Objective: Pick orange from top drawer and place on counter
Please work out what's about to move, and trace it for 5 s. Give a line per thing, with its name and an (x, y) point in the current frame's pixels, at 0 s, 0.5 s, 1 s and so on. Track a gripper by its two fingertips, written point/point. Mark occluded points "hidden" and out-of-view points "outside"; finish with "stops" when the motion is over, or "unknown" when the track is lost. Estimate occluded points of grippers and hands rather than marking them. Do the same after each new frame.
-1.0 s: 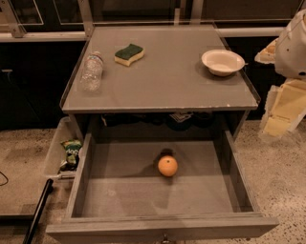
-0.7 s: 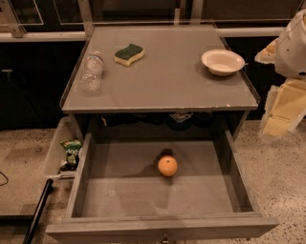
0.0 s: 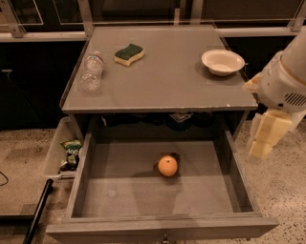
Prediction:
robot gripper: (243, 87)/(252, 160) (229, 114)/(236, 184) (222, 119)/(229, 189) (217, 121)/(222, 190) (202, 132)/(203, 195) (189, 140)/(187, 198) (176, 143)/(174, 198) (171, 147)/(169, 193) (166, 156)/(164, 182) (166, 156)/(163, 180) (167, 155)/(164, 179)

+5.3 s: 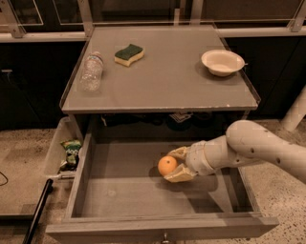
orange: (168, 166) (170, 149) (173, 127) (172, 111) (172, 94) (170, 81) (166, 76) (162, 72) (160, 71) (160, 72) (159, 74)
robot gripper: (167, 154)/(164, 178) (169, 137)/(167, 162) (171, 114)/(169, 140) (171, 97)/(169, 123) (170, 80)/(169, 107) (169, 68)/(167, 94) (165, 64)/(164, 89) (161, 60)/(160, 83) (160, 60)/(158, 82) (159, 61)/(157, 83) (158, 63)/(157, 84)

